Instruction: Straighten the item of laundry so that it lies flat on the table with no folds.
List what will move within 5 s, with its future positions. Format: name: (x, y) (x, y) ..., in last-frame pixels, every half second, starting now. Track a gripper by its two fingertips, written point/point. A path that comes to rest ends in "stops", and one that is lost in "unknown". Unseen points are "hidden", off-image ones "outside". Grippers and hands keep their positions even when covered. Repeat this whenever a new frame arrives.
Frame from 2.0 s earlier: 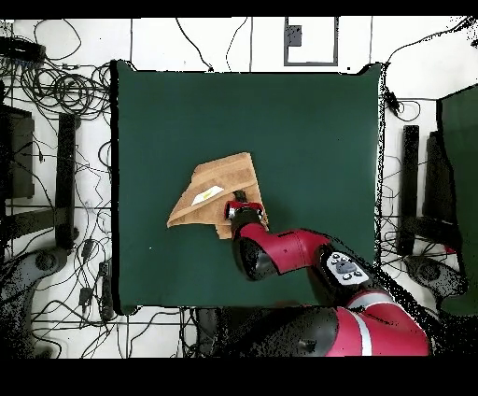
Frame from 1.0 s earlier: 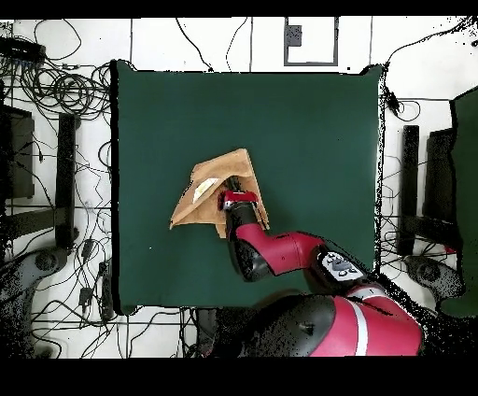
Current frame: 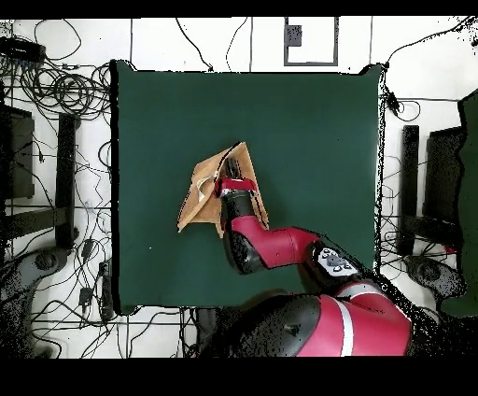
gripper: (231, 159)/(231, 159) (226, 157)/(226, 157) (215, 156)/(215, 156) (197, 141)/(197, 141) (186, 131)/(186, 131) (214, 150)/(214, 150) (236, 177)/(236, 177) (232, 184)/(232, 184) (230, 194)/(230, 194) (227, 203)/(227, 203) (228, 196)/(228, 196)

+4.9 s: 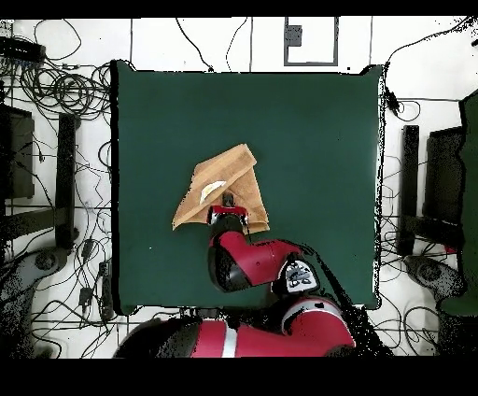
gripper: (228, 197)/(228, 197) (223, 174)/(223, 174) (216, 180)/(216, 180) (224, 193)/(224, 193) (232, 188)/(232, 188) (232, 185)/(232, 185) (218, 186)/(218, 186) (218, 191)/(218, 191) (224, 202)/(224, 202) (229, 200)/(229, 200) (230, 190)/(230, 190)

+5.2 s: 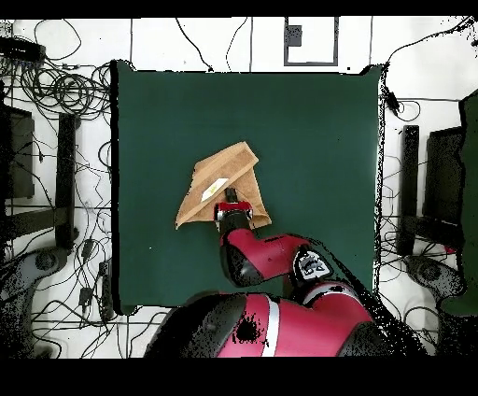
tan towel: (225, 188) (225, 187) (221, 185) (215, 181) (206, 186) (209, 182) (214, 178) stops
gripper: (230, 189)/(230, 189) (230, 188)/(230, 188) (226, 181)/(226, 181) (205, 162)/(205, 162) (167, 163)/(167, 163) (173, 155)/(173, 155) (191, 140)/(191, 140) (218, 119)/(218, 119) (219, 133)/(219, 133) (245, 159)/(245, 159) (259, 166)/(259, 166)

